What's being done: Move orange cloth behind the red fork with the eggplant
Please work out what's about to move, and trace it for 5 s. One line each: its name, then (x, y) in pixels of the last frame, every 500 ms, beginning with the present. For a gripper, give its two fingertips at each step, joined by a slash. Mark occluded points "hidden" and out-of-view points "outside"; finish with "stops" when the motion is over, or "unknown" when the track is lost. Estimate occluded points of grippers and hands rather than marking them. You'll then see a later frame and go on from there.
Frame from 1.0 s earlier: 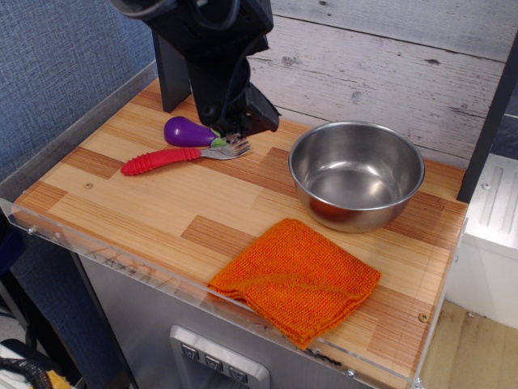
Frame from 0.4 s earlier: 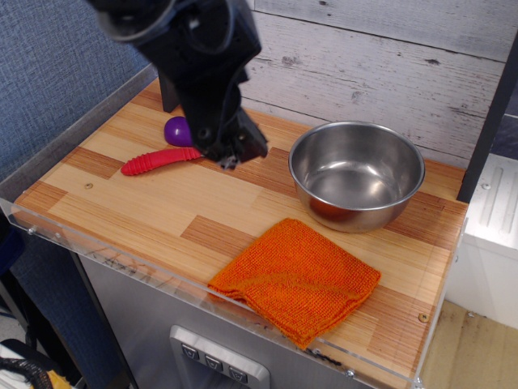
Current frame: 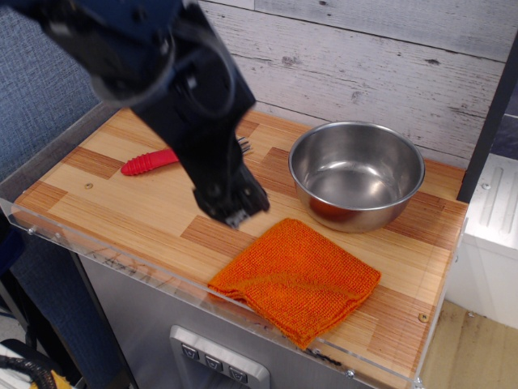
orange cloth: (295, 281) (295, 281) (295, 281) (295, 281) (296, 280) (280, 271) (223, 246) (186, 216) (155, 195) (149, 202) (160, 203)
black robot gripper: (259, 213)/(212, 191) (266, 272)/(222, 225) (291, 291)/(244, 246) (299, 309)/(255, 265) (306, 317)/(261, 276) (286, 306)/(244, 266) (230, 276)/(191, 241) (193, 243)/(156, 215) (162, 221)/(125, 196) (153, 214)/(115, 188) (157, 176)/(117, 149)

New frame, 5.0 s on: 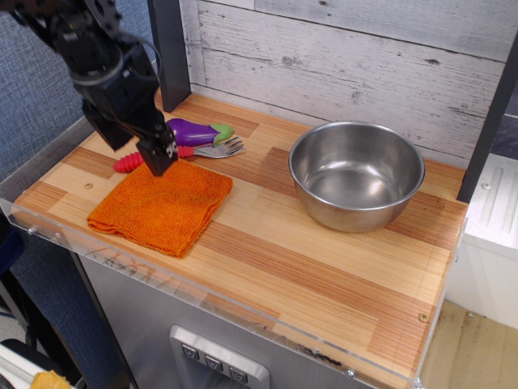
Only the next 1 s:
black robot gripper: (157, 176)/(117, 149) (139, 109)/(89, 79) (126, 79)/(70, 43)

